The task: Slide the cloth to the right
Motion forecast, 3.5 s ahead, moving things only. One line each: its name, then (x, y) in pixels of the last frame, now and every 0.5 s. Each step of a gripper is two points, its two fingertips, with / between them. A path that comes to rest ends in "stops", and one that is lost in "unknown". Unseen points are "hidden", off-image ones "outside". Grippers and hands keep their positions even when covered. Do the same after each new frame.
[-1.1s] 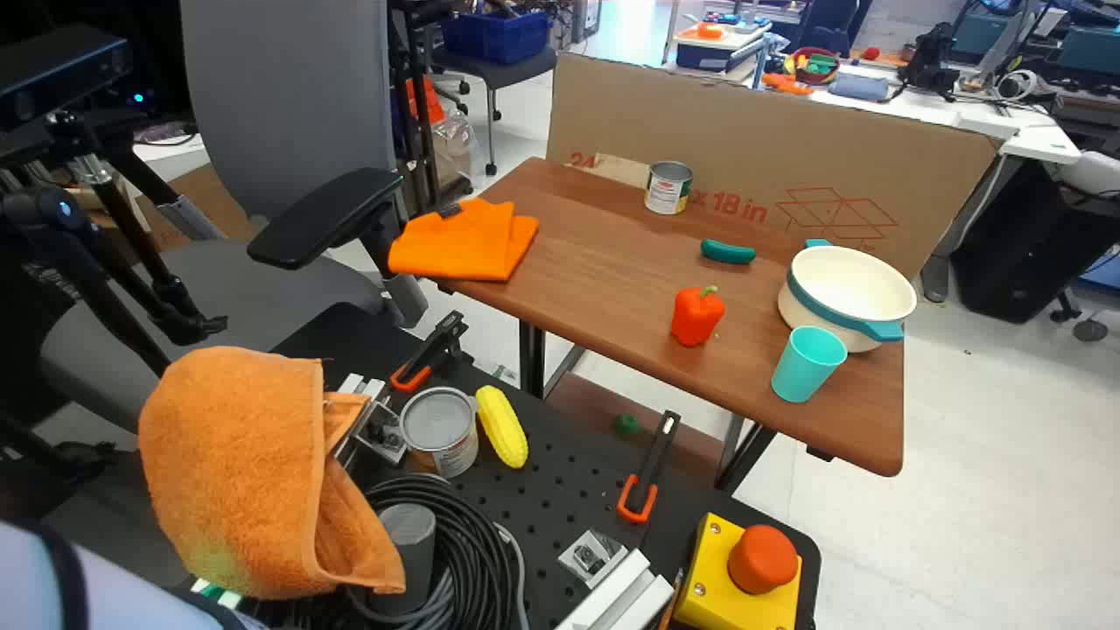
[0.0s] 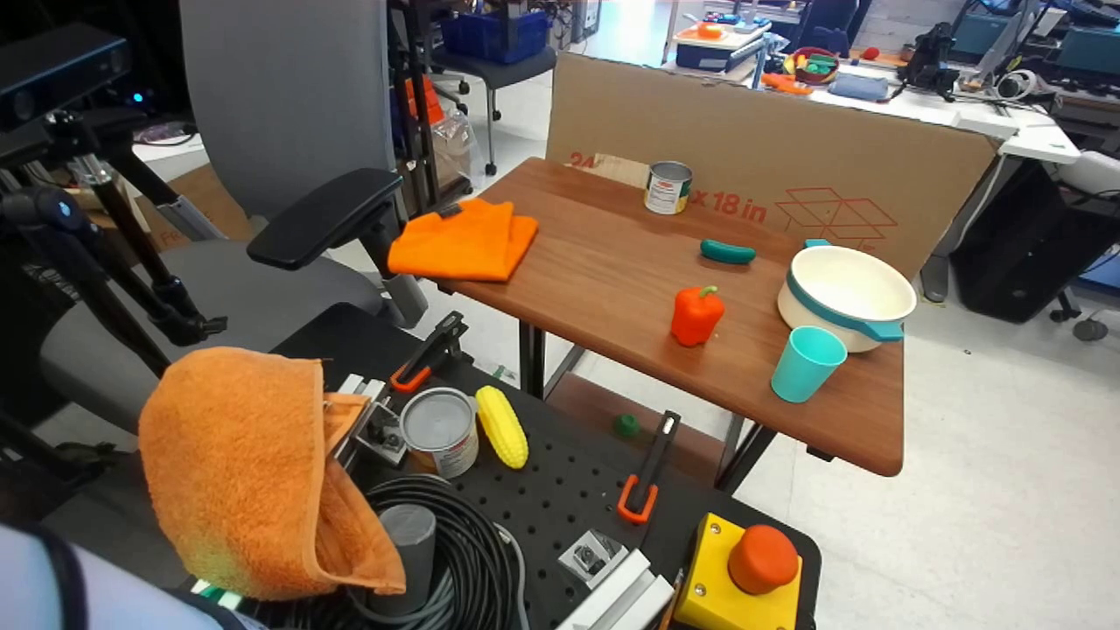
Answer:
folded orange cloth: (464, 243) (464, 243) (464, 243) (464, 243) (504, 245) (538, 250) (571, 257) (602, 263)
black robot gripper: outside outside (429, 201)/(493, 210) (434, 221)/(500, 235) (485, 227)/(545, 247) (522, 229)/(583, 246) (556, 231)/(619, 244) (588, 233)/(653, 241)

